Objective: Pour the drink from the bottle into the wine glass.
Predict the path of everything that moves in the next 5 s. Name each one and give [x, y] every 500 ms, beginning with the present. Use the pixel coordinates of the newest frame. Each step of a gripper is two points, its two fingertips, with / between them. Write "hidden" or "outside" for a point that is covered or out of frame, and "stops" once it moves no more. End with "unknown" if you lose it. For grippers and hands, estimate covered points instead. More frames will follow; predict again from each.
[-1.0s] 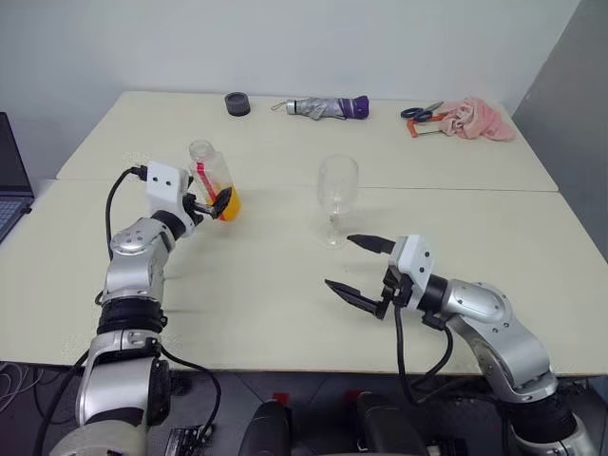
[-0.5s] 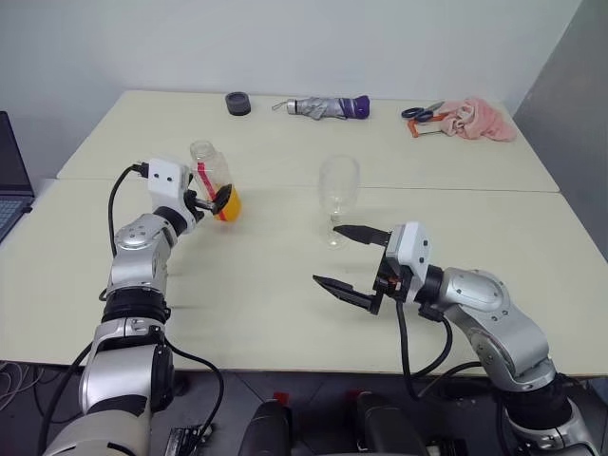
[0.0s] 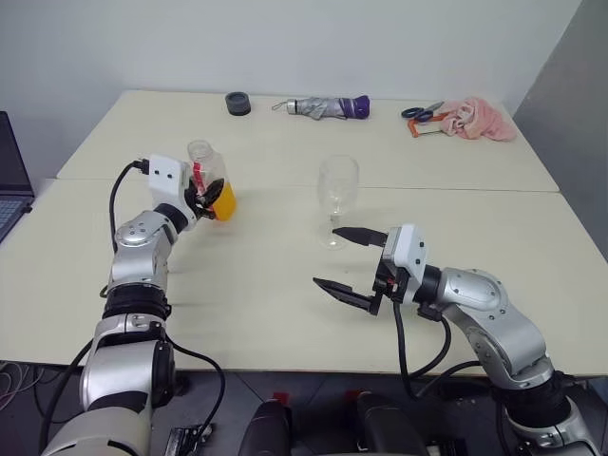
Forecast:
clear bottle with red stripe: [212, 180] [251, 157] [297, 130] [305, 124] [310, 118] [313, 112] [310, 106] [307, 102] [306, 97] [308, 97] [311, 96]
left gripper: [193, 176]/[224, 179] [243, 146]/[261, 163] [302, 111]/[303, 145] [311, 106]/[309, 139] [319, 102]/[311, 135] [324, 99]/[313, 131] [321, 92]/[309, 125] [318, 89]/[306, 122] [317, 84]/[305, 117] [319, 83]/[307, 116] [321, 81]/[309, 114]
right gripper: [313, 278]/[332, 231] [328, 250]/[355, 210] [346, 217]/[381, 185] [347, 217]/[384, 188] [349, 219]/[388, 191] [351, 219]/[389, 194] [347, 223]/[386, 196] [341, 226]/[381, 199] [337, 233]/[376, 207] stops

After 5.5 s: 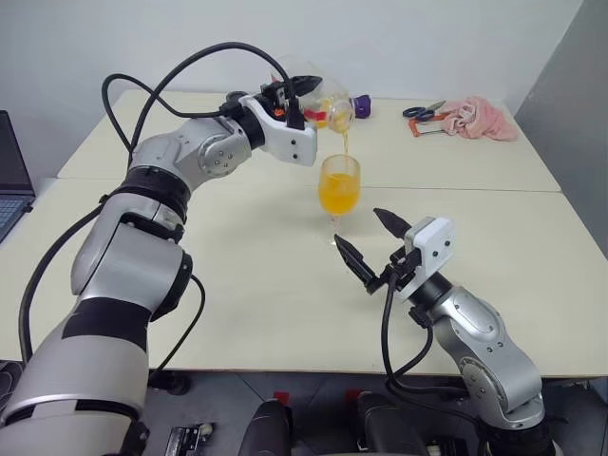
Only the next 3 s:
clear bottle with red stripe: [313, 95] [319, 116] [237, 143] [193, 186] [188, 195] stops
left gripper: [323, 79]/[312, 112] [322, 97]/[321, 131] [220, 134]/[251, 144] [171, 180]/[206, 182] [166, 190]/[205, 193] [164, 205]/[211, 208] [161, 234]/[206, 236]
right gripper: [334, 234]/[373, 209] [335, 232]/[374, 205] [311, 248]/[341, 210] [289, 250]/[313, 211] [285, 251]/[309, 212] [306, 251]/[332, 219] [354, 251]/[389, 233]

